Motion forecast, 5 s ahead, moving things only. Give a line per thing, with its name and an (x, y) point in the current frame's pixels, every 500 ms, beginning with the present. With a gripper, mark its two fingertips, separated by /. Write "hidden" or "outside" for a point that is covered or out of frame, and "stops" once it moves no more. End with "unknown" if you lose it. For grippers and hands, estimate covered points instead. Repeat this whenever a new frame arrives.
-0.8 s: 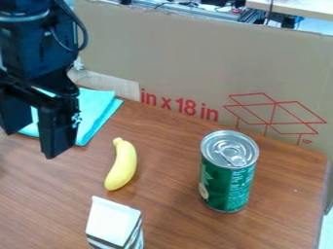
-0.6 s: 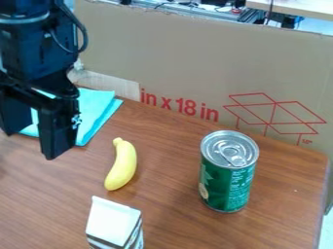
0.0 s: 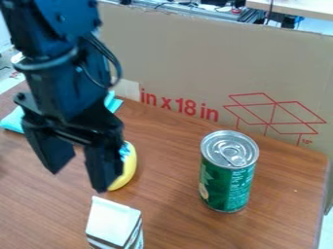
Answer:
small white and brown milk carton: (115, 239) (115, 239) (116, 240) (117, 243) (116, 247) (113, 228) (53, 185) (13, 153) (1, 162) (1, 186) (1, 196)
black two-finger gripper: (56, 172)/(101, 191) (75, 188)/(124, 208) (88, 201)/(139, 222) (94, 210)/(142, 231) (92, 225)/(138, 247) (87, 197)/(134, 221) (20, 149)/(69, 171) (0, 114)/(16, 133) (0, 126)/(0, 144) (0, 149)/(0, 167) (0, 143)/(0, 164)

